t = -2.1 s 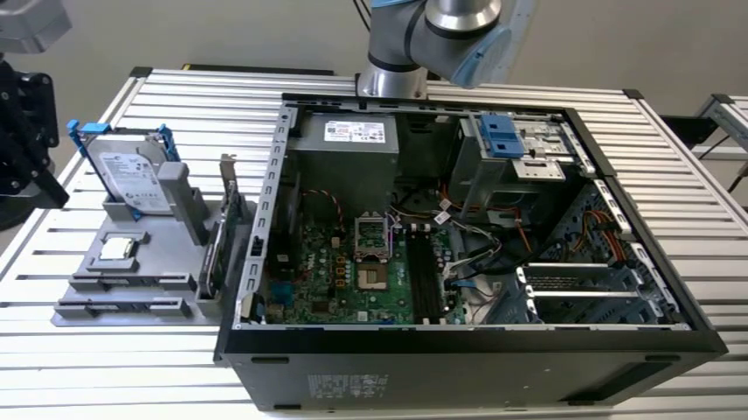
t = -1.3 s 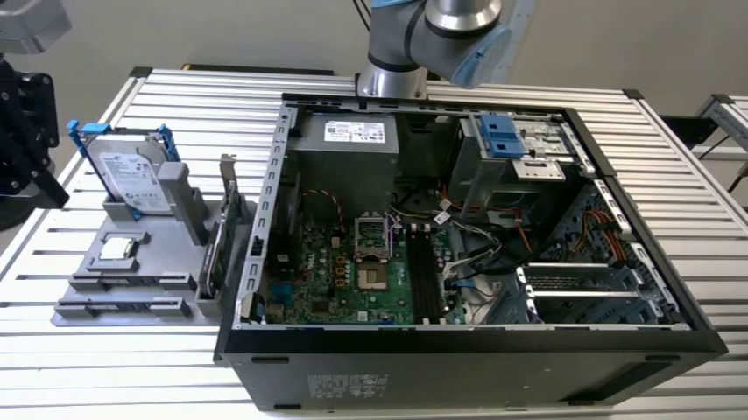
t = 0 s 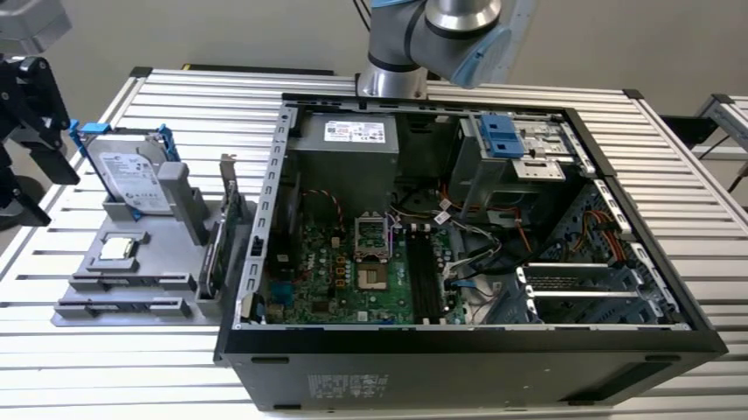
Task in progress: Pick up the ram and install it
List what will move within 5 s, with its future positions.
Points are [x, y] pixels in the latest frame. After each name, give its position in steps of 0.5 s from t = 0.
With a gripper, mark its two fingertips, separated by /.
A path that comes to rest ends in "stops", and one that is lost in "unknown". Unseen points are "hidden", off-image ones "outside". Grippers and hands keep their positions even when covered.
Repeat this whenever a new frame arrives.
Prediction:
gripper: [14, 235]/[70, 160] [15, 236]/[71, 161] [17, 238]/[72, 164] [20, 240]/[74, 166] [21, 242]/[75, 167] [23, 243]/[76, 169] [25, 245]/[77, 171] [26, 246]/[78, 172] stops

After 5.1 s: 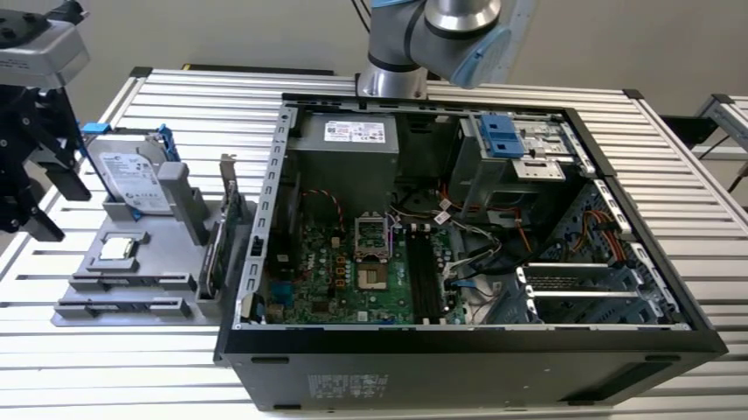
gripper: [31, 251]/[82, 178] [32, 252]/[83, 179] [34, 253]/[84, 181] [35, 255]/[85, 182] [36, 256]/[86, 184] [38, 258]/[87, 186] [39, 260]/[88, 188] [40, 262]/[90, 190] [42, 264]/[91, 193] stops

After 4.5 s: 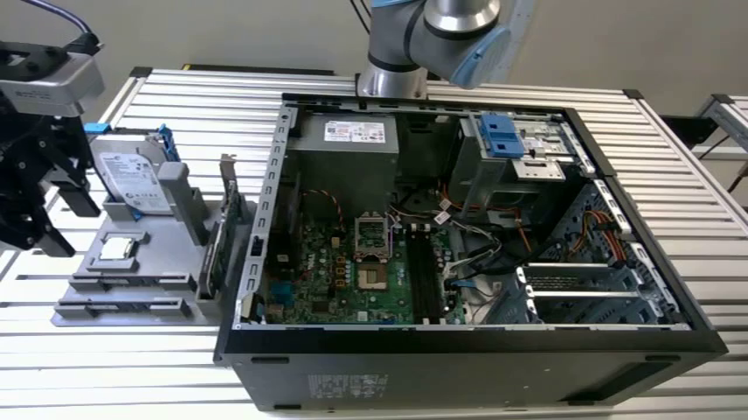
gripper: [43, 266]/[92, 195] [46, 268]/[94, 197] [48, 270]/[95, 199] [50, 272]/[97, 202] [52, 274]/[99, 204] [54, 276]/[100, 206] [55, 277]/[101, 207] [57, 278]/[102, 208] [58, 280]/[103, 210] stops

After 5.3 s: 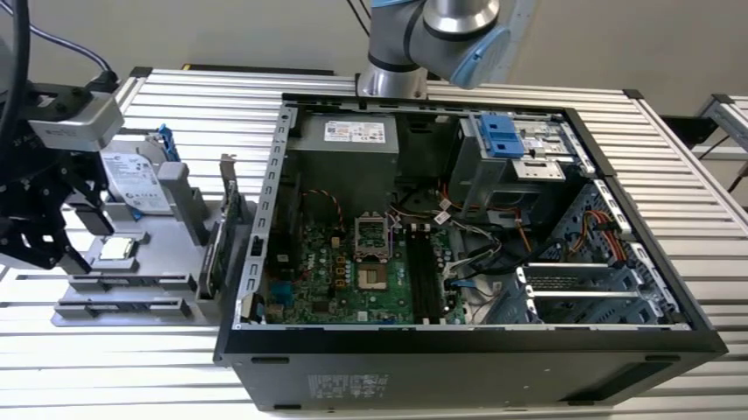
gripper: [63, 284]/[106, 214] [63, 285]/[107, 215] [65, 286]/[108, 217] [66, 288]/[109, 219] [68, 290]/[110, 221] [71, 293]/[112, 224] [73, 295]/[114, 226] [75, 296]/[115, 228] stops

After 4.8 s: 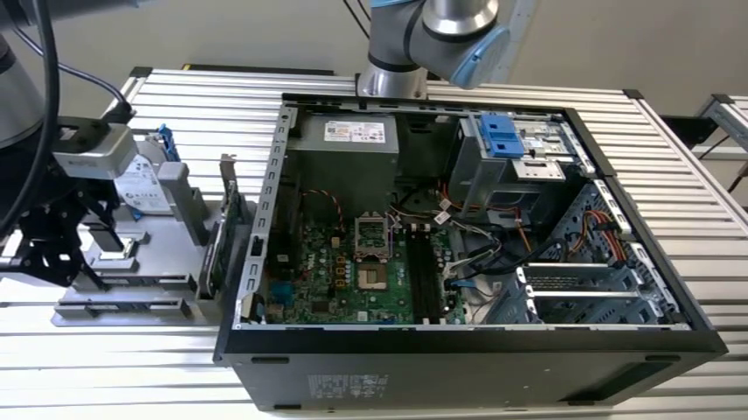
gripper: [77, 300]/[117, 232] [78, 301]/[118, 233] [78, 303]/[118, 235] [79, 304]/[118, 237] [79, 305]/[119, 238] [80, 306]/[119, 239] [81, 307]/[120, 240] [82, 310]/[121, 243] [83, 312]/[122, 245] stops

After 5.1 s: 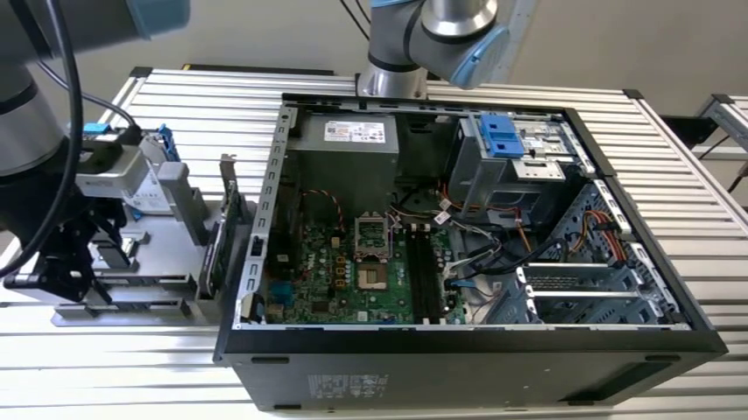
gripper: [87, 315]/[123, 249] [89, 317]/[124, 251] [90, 318]/[125, 253] [92, 320]/[127, 254] [94, 322]/[128, 257] [96, 324]/[129, 259] [97, 325]/[130, 260] [99, 327]/[132, 262] [101, 328]/[133, 264] stops

